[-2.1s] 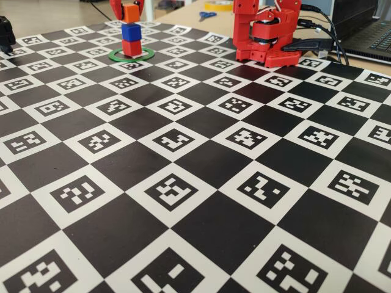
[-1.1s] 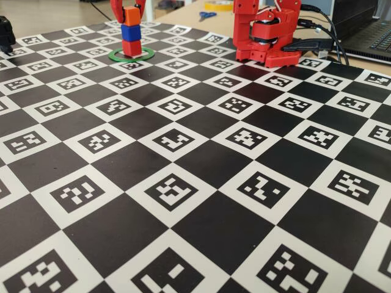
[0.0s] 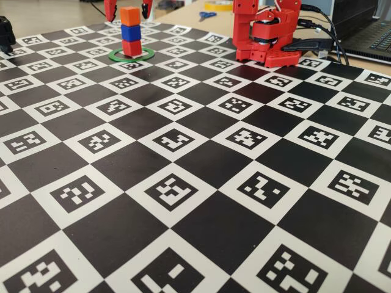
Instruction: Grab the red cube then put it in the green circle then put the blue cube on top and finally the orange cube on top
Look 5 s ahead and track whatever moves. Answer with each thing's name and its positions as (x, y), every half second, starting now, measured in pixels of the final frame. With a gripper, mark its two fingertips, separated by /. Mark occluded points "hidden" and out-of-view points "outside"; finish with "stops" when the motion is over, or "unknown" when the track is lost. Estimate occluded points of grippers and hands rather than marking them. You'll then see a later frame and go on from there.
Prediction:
red robot gripper: (111, 22)/(146, 18) (107, 8)/(144, 7) outside outside outside outside (194, 58)/(191, 56) (204, 71)/(201, 69) (208, 74)/(204, 73) stops

